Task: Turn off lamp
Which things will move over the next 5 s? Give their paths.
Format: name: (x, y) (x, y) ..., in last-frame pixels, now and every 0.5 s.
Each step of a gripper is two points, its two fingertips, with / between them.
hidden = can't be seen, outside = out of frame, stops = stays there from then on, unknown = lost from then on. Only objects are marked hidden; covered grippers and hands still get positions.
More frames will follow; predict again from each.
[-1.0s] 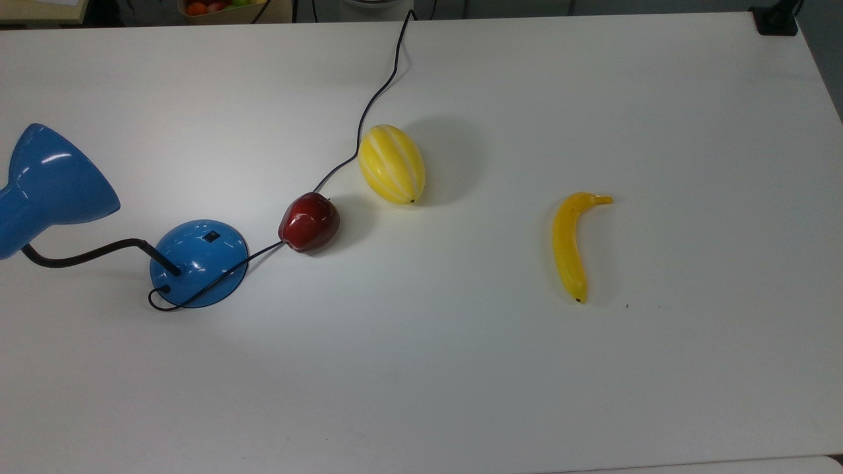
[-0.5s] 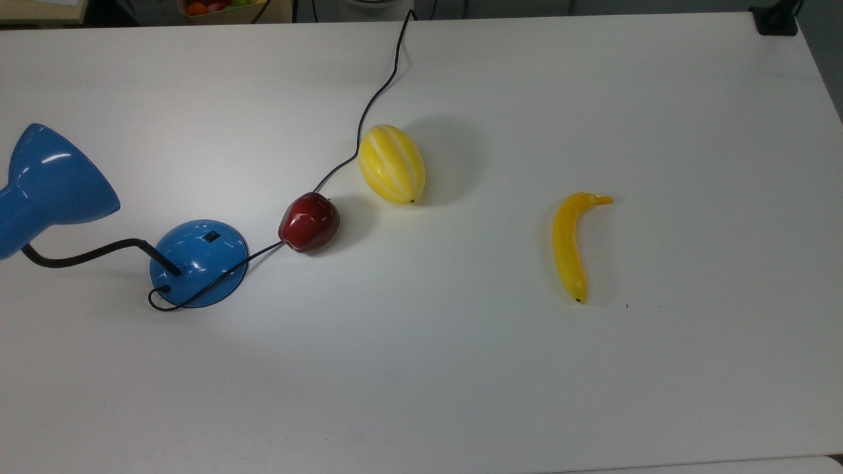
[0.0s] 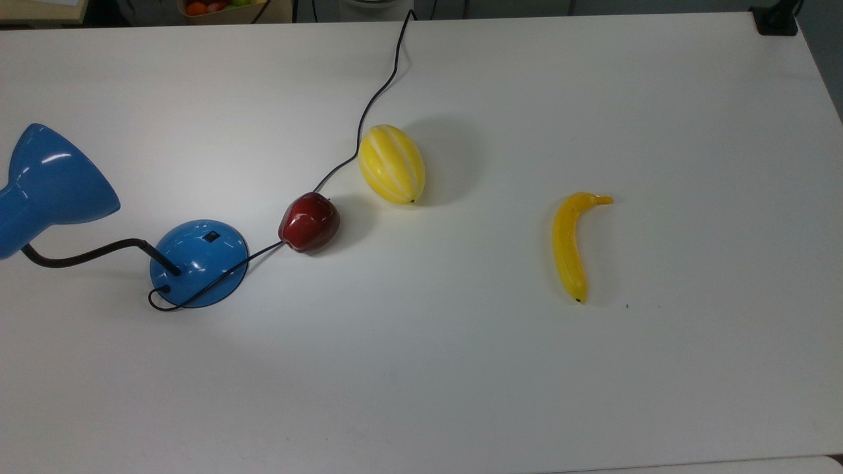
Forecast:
gripper: outside outside (260, 29)/(261, 29) (205, 74)/(206, 74) (181, 164)/(181, 165) (187, 202)/(188, 202) (202, 223)/(203, 223) (213, 230)/(213, 230) (215, 230)/(215, 231) (217, 230)/(217, 230) (215, 221)/(216, 221)

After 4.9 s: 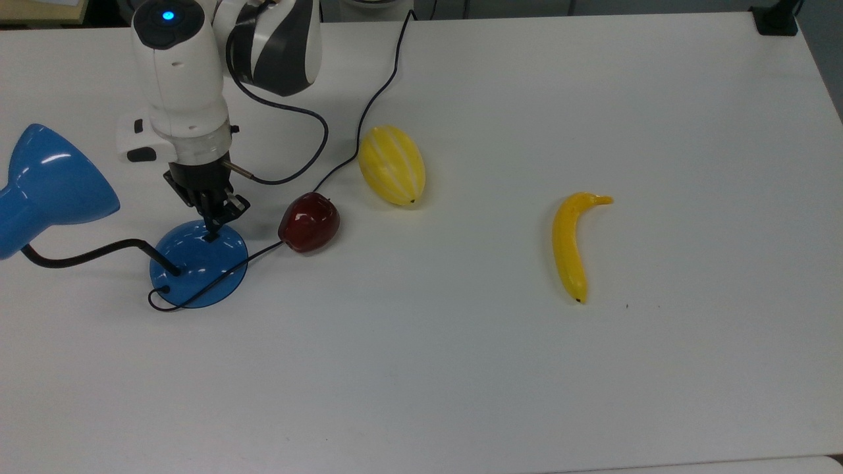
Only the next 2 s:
gripper: (216, 228)/(216, 228) (235, 150)/(236, 150) (302, 61)/(305, 62) (291, 27)/(337, 35) outside/(327, 4)

